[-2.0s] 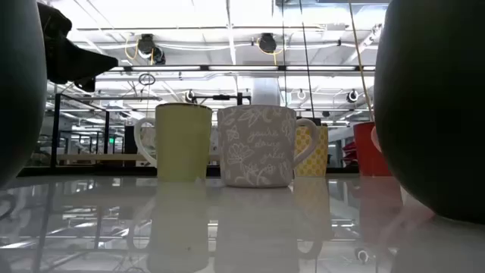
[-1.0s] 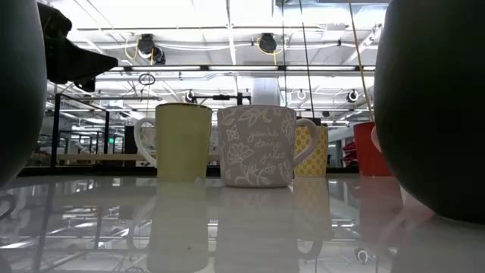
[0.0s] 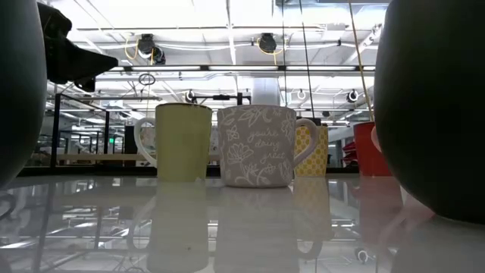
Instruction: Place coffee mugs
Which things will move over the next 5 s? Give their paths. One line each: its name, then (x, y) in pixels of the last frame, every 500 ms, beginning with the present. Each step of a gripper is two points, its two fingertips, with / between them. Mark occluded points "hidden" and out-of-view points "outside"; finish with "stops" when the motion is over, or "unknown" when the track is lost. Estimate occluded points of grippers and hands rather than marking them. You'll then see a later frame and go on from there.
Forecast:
robot's left gripper: (117, 62)/(117, 62) (117, 63)/(117, 63) (117, 63)/(117, 63) (117, 63)/(117, 63) (117, 62)/(117, 62) (117, 62)/(117, 62) (117, 57)/(117, 57) (119, 37)/(119, 37) outside outside (190, 19)/(189, 18)

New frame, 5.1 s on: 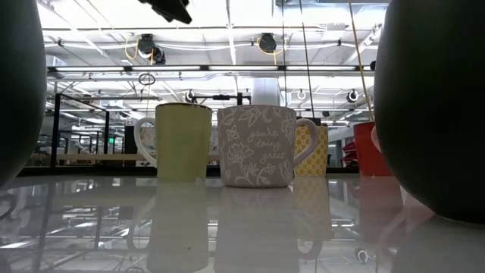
light green mug with white handle: (180, 142) (180, 142) (180, 142) (180, 142) (181, 142) (181, 142) (179, 133) (167, 94) (155, 100) (154, 86) (154, 89)
robot's left gripper: (192, 26)/(189, 23) (199, 62)/(184, 50) (183, 103)/(162, 98) (182, 117)/(162, 117) (182, 115)/(176, 116) (180, 116)/(177, 117) (164, 115)/(163, 115) (151, 72)/(149, 72) (147, 89)/(146, 90) (148, 68)/(147, 69) (145, 96)/(144, 96)
robot's right gripper: (373, 77)/(373, 77) (373, 77)/(373, 77) (373, 77)/(373, 77) (372, 75)/(372, 75) (372, 75)/(372, 75) (372, 75)/(372, 75) (372, 75)/(372, 75) (370, 79)/(370, 79) (369, 77)/(369, 77) (368, 70)/(368, 70) (368, 67)/(368, 67)

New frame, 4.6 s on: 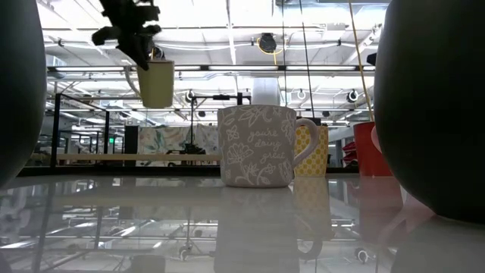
light green mug with white handle: (154, 83) (154, 91) (154, 99) (157, 90) (151, 95) (147, 104) (139, 109) (117, 124) (110, 131) stops
robot's left gripper: (150, 72)/(149, 72) (145, 98)/(144, 98) (152, 97)/(152, 97) (161, 80)/(160, 80) (156, 79)/(156, 79) (167, 93)/(168, 93) (153, 98)/(154, 98) (131, 112)/(132, 112) (126, 118)/(128, 118) (125, 113)/(133, 116) (134, 111)/(144, 115)
robot's right gripper: (368, 68)/(368, 68) (368, 70)/(368, 70) (372, 76)/(372, 76) (374, 61)/(374, 61) (375, 41)/(375, 41) (373, 45)/(373, 45) (376, 33)/(376, 33) (371, 38)/(371, 38) (366, 38)/(366, 38) (359, 44)/(359, 44) (356, 48)/(356, 48)

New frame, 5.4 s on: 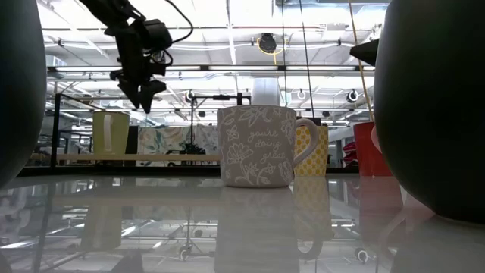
robot's left gripper: (140, 109)/(150, 114) (127, 129)/(133, 135) (120, 128)/(124, 134) (109, 116)/(114, 121) (107, 121)/(112, 127) (119, 122)/(124, 127) (130, 120)/(135, 125) (158, 110)/(161, 113) (163, 68)/(165, 68) (138, 58)/(139, 52) (139, 44)/(140, 29)
robot's right gripper: (351, 61)/(351, 61) (349, 59)/(349, 59) (340, 46)/(340, 46) (328, 29)/(328, 29) (324, 23)/(324, 23) (324, 21)/(324, 21) (322, 27)/(322, 27) outside outside outside outside

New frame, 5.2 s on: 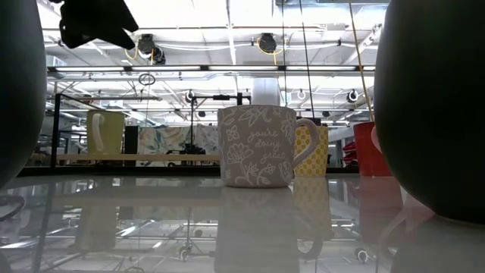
red mug: (376, 149) (376, 149) (376, 149) (376, 149) (376, 149) (376, 149) (376, 149) (377, 149) (376, 149) (375, 148) (368, 133)
robot's left gripper: (135, 46)/(137, 30) (141, 49)/(145, 36) (154, 42)/(158, 29) (159, 40)/(161, 29) (168, 51)/(173, 43) (169, 51)/(174, 43) (171, 53)/(176, 46) (171, 53)/(177, 46) stops
robot's right gripper: outside (307, 3)/(307, 3) (313, 72)/(313, 72) (327, 97)/(331, 96) (338, 108)/(344, 106) (346, 115)/(354, 112) (349, 124)/(358, 120) (356, 129)/(365, 124) (352, 138)/(362, 136) (358, 137)/(360, 137) (354, 119)/(354, 119)

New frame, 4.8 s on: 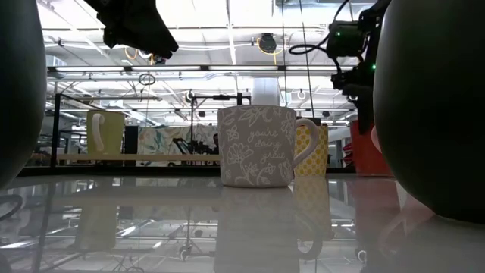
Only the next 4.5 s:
red mug: (373, 147) (361, 117) (308, 85) (252, 53) (203, 26) (194, 31) (186, 40) (192, 68) (198, 96) (203, 120)
robot's left gripper: (173, 56)/(178, 49) (173, 56)/(178, 49) (173, 56)/(178, 49) (165, 45)/(168, 39) (135, 47)/(137, 43) (107, 74)/(105, 69) (107, 73)/(105, 67) (108, 72)/(106, 67) (109, 72)/(108, 67) (114, 74)/(114, 70)
robot's right gripper: (360, 133)/(361, 133) (353, 97)/(353, 98) (335, 58)/(335, 59) (273, 5)/(273, 6) (197, 7)/(197, 8) (179, 27)/(180, 28) (183, 21)/(184, 21) (185, 66)/(186, 66) (187, 94)/(188, 95) (197, 104)/(198, 104)

